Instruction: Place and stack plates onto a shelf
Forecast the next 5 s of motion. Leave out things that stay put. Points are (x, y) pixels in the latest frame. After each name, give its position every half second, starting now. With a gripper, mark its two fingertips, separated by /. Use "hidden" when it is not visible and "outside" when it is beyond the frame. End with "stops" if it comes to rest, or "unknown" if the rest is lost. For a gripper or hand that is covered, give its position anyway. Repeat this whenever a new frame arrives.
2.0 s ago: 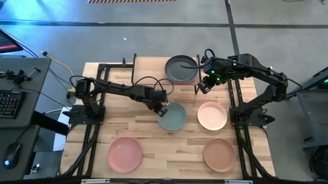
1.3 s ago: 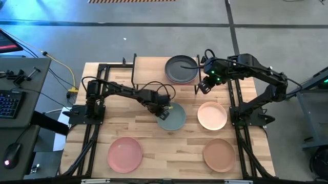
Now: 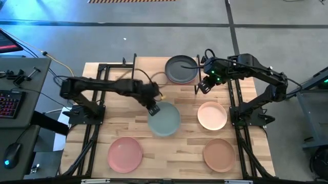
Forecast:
teal plate: (164, 119) (157, 88) (150, 69) (149, 64) (150, 67) (150, 71) stops
robot's left gripper: (155, 106)/(155, 106) (145, 80)/(145, 80) (133, 60)/(133, 60) (136, 60)/(136, 60) (138, 62)/(138, 62) (137, 62)/(139, 63) (139, 59)/(141, 61) (138, 71)/(139, 73) (137, 75)/(138, 78) stops
robot's right gripper: (204, 83)/(207, 80) (203, 82)/(206, 79) (203, 80)/(207, 78) (203, 80)/(207, 78) (203, 80)/(207, 78) (203, 80)/(207, 78) (203, 89)/(206, 86) (201, 104)/(204, 101) (197, 117)/(200, 114) (208, 113)/(211, 110) (207, 122)/(210, 119)

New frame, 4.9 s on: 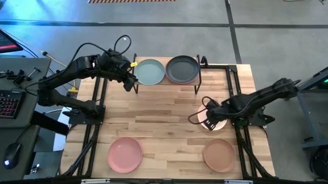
pale peach plate: (212, 116) (212, 116) (212, 116) (215, 117) (218, 111) (221, 106) (217, 93) (204, 67) (184, 42) (168, 52) (153, 62)
robot's right gripper: (209, 120)/(212, 117) (203, 126)/(205, 123) (202, 128)/(204, 125) (205, 127)/(205, 127) (210, 121)/(210, 121) (213, 114)/(213, 114) (205, 103)/(205, 103) (199, 79)/(199, 79) (185, 55)/(185, 55) (169, 59)/(169, 59) (159, 76)/(159, 76)

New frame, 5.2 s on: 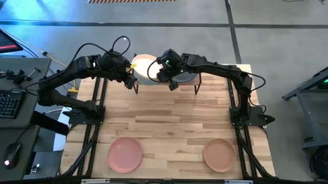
pink plate: (125, 154) (125, 154) (125, 154) (125, 154) (125, 154) (125, 154) (125, 154) (125, 154) (125, 154) (128, 151) (139, 137)
robot's left gripper: (134, 77)/(136, 79) (134, 77)/(136, 79) (134, 78)/(136, 79) (128, 89)/(130, 91) (126, 113)/(128, 116) (123, 128)/(124, 131) (119, 134)/(121, 137) (119, 136)/(120, 139) (119, 137)/(120, 140) (121, 138)/(121, 138) (130, 125)/(130, 125)
robot's right gripper: (158, 78)/(158, 78) (158, 78)/(158, 78) (160, 78)/(158, 75) (165, 74)/(164, 71) (174, 73)/(174, 70) (174, 78)/(174, 75) (175, 79)/(175, 76) (176, 79)/(176, 76) (176, 79)/(176, 76) (176, 80)/(176, 76) (179, 82)/(179, 78)

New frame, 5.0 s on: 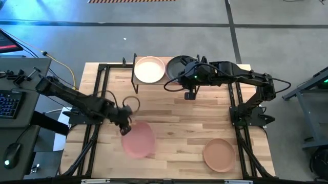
pink plate: (138, 139) (146, 104) (150, 76) (150, 63) (150, 65) (149, 66) stops
robot's left gripper: (130, 126)/(130, 126) (137, 100)/(137, 100) (133, 70)/(133, 70) (136, 63)/(136, 63) (134, 64)/(135, 64) (134, 65)/(136, 65) (134, 66)/(137, 66) (131, 65)/(134, 65) (132, 72)/(135, 73) (137, 84)/(139, 86) (138, 94)/(139, 96)
robot's right gripper: (179, 82)/(179, 78) (181, 77)/(181, 73) (184, 70)/(184, 67) (186, 67)/(186, 64) (188, 68)/(188, 65) (188, 69)/(188, 66) (189, 70)/(190, 67) (192, 72)/(192, 69) (197, 93)/(197, 90) (199, 111)/(198, 108) (206, 132)/(205, 129)

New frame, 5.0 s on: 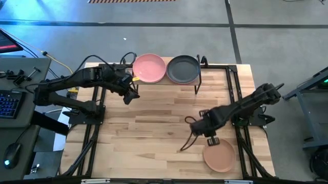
terracotta plate: (219, 155) (219, 155) (219, 155) (219, 155) (212, 158) (197, 151) (180, 132) (166, 90) (160, 56) (154, 56) (152, 62)
robot's left gripper: (138, 94)/(139, 97) (137, 97)/(138, 99) (137, 96)/(138, 99) (137, 95)/(138, 98) (137, 95)/(138, 97) (137, 95)/(138, 97) (136, 93)/(138, 95) (141, 87)/(142, 89) (140, 66)/(142, 68) (137, 57)/(140, 58) (139, 59)/(142, 61)
robot's right gripper: (206, 133)/(206, 130) (208, 142)/(207, 139) (212, 142)/(211, 139) (211, 142)/(210, 139) (210, 142)/(210, 142) (199, 136)/(199, 136) (187, 118)/(187, 118) (176, 79)/(176, 79) (176, 44)/(176, 44) (169, 47)/(169, 47) (164, 53)/(164, 53)

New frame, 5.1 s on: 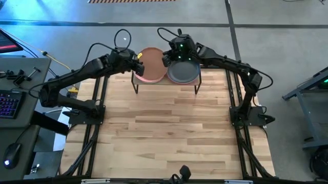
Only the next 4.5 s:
terracotta plate: (152, 63) (151, 66) (150, 69) stops
robot's left gripper: (139, 61)/(142, 62) (137, 62)/(140, 64) (136, 63)/(140, 64) (136, 63)/(139, 65) (126, 64)/(129, 67) (124, 78)/(125, 81) (128, 87)/(130, 90) (131, 92)/(132, 95) stops
robot's right gripper: (164, 54)/(164, 54) (162, 56)/(162, 56) (160, 58)/(161, 57) (160, 54)/(161, 52) (174, 57)/(176, 55) (196, 69)/(197, 66) (203, 87)/(203, 84) (203, 98)/(203, 95) (202, 105)/(201, 102) (201, 106)/(201, 103)

